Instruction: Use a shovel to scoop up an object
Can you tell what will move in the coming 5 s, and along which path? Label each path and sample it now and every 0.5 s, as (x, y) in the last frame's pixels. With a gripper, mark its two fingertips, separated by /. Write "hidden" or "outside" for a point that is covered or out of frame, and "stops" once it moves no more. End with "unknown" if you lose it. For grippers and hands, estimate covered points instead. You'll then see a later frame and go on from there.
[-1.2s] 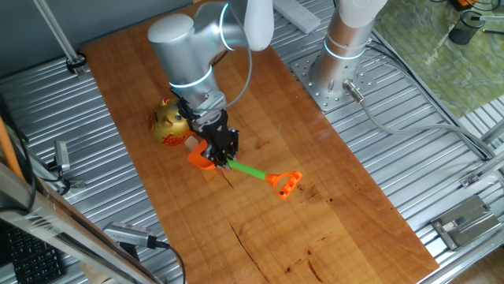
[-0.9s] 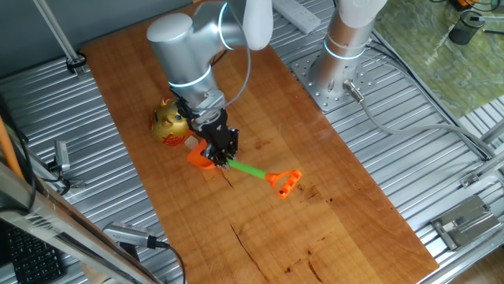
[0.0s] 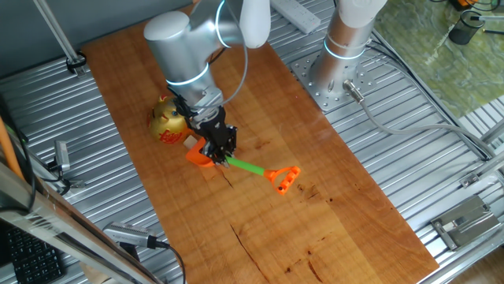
orange and green toy shovel: (240, 165) (240, 164) (239, 162) (238, 161) (238, 160) (238, 161) (238, 165) (239, 172) (244, 183) (248, 197) (249, 205)
gripper: (232, 162)/(229, 165) (231, 161)/(228, 165) (230, 160)/(227, 163) (230, 159)/(227, 162) (229, 158)/(226, 161) (229, 158)/(226, 162) (229, 161)/(226, 164) (233, 168)/(230, 172) (241, 177)/(237, 180) (247, 189)/(242, 190) (247, 192)/(242, 193)

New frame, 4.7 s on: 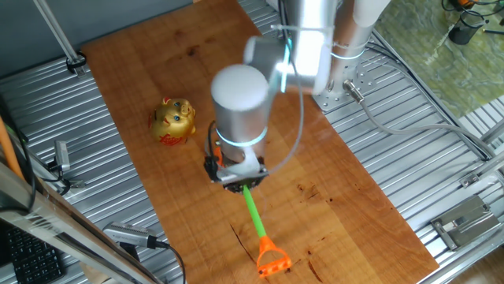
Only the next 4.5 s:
orange and green toy shovel: (250, 204) (248, 206) (247, 208) (247, 210) (247, 211) (247, 213) stops
gripper: (247, 190)/(242, 191) (247, 192)/(241, 193) (246, 192)/(241, 193) (246, 195)/(241, 195) (246, 196)/(241, 197) (246, 196)/(241, 197) (253, 194)/(234, 198) (257, 190)/(224, 194) (250, 181)/(221, 177) (248, 173)/(221, 161)

